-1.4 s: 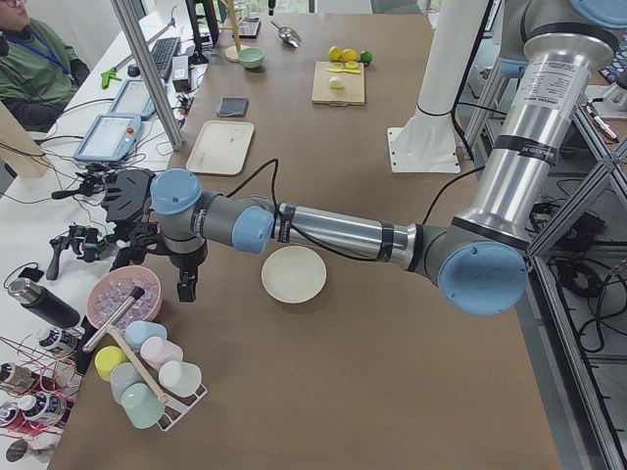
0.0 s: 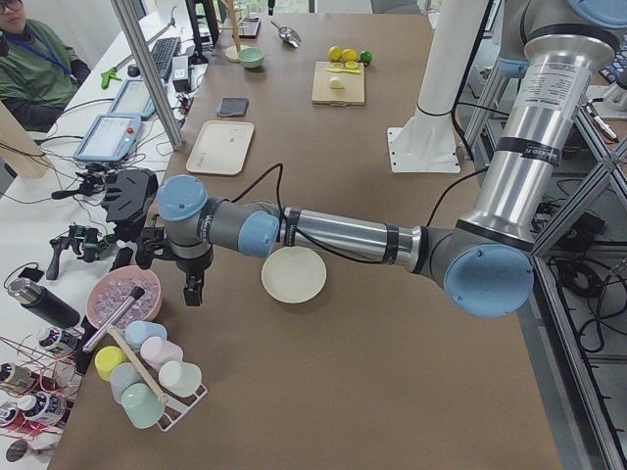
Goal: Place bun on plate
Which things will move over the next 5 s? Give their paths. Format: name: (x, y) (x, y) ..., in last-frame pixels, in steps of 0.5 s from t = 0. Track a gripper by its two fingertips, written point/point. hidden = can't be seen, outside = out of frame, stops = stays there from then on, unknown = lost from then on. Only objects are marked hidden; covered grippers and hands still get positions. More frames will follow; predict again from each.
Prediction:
round cream plate: (294, 274) (294, 274) (294, 274) (294, 274) (294, 274) (294, 274) (294, 274) (294, 274) (294, 271) (294, 262) (284, 220)
left gripper: (193, 305)/(195, 299) (198, 298)/(200, 291) (204, 290)/(206, 283) (214, 289)/(217, 282) (229, 295)/(233, 289) (244, 301)/(249, 296) (251, 305)/(257, 300) (258, 307)/(264, 303) (261, 303)/(267, 298) (262, 296)/(268, 291) (254, 252)/(259, 247)

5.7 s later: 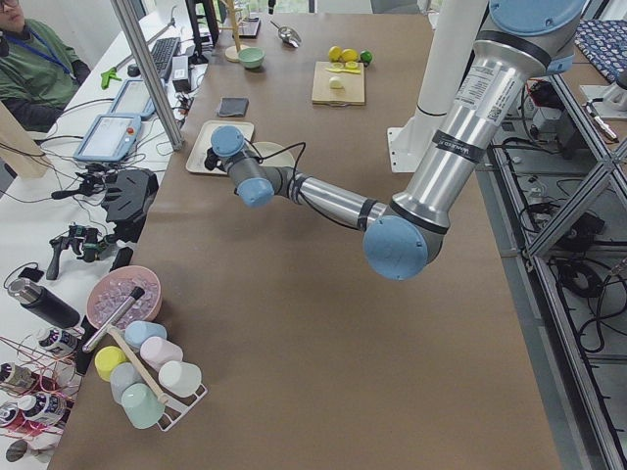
round cream plate: (268, 160) (288, 148) (302, 140) (308, 141) stops
left gripper: (241, 187)/(245, 183) (268, 171)/(272, 167) (289, 159)/(293, 156) (296, 156)/(300, 154) (280, 162)/(284, 159) (252, 172)/(256, 167) (228, 182)/(232, 177) (230, 198)/(234, 193) stops
right gripper: outside outside outside (272, 17)/(272, 14) (275, 25)/(275, 22) (278, 37)/(279, 34) (285, 49)/(286, 45) (312, 60)/(312, 56) (319, 68)/(319, 64) (326, 76)/(327, 72) (334, 85)/(335, 80)

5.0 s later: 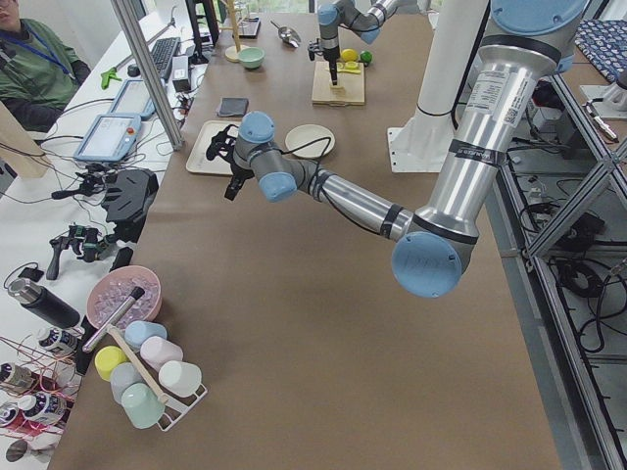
pale bun: (336, 82) (335, 80) (323, 78) (314, 85) (314, 102) (314, 119) (313, 128) (311, 133) stops
left gripper: (228, 200)/(232, 195) (227, 202)/(231, 197) (227, 203)/(231, 198) (229, 204)/(233, 199) (229, 204)/(233, 199) (230, 205)/(234, 200) (230, 205)/(234, 200) (230, 205)/(234, 200) (223, 206)/(227, 201) (214, 209)/(218, 203) (202, 217)/(205, 211)
right gripper: (334, 85)/(335, 80) (333, 82)/(334, 77) (322, 79)/(323, 75) (313, 86)/(314, 82) (314, 102)/(314, 98) (314, 119)/(314, 115) (317, 127)/(317, 123) (320, 132)/(321, 127) (308, 117)/(309, 112) (291, 94)/(292, 90) (277, 70)/(278, 67)

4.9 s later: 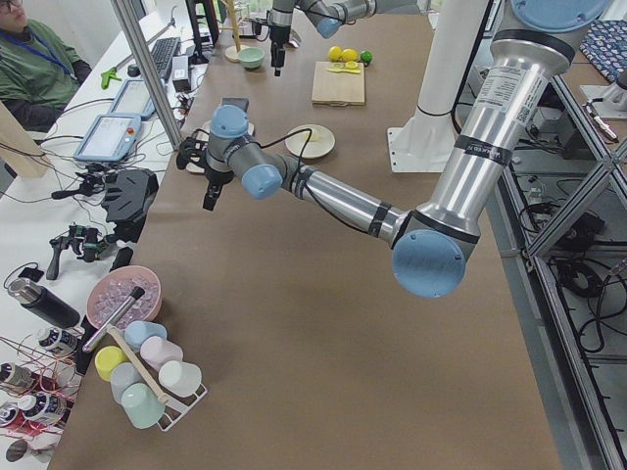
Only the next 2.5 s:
left gripper: (207, 211)/(211, 205) (184, 241)/(187, 234) (162, 270)/(165, 263) (170, 288)/(173, 281) (178, 305)/(182, 299) (184, 318)/(188, 312)
right gripper: (277, 76)/(278, 72) (276, 49)/(277, 45) (275, 23)/(275, 20) outside outside outside

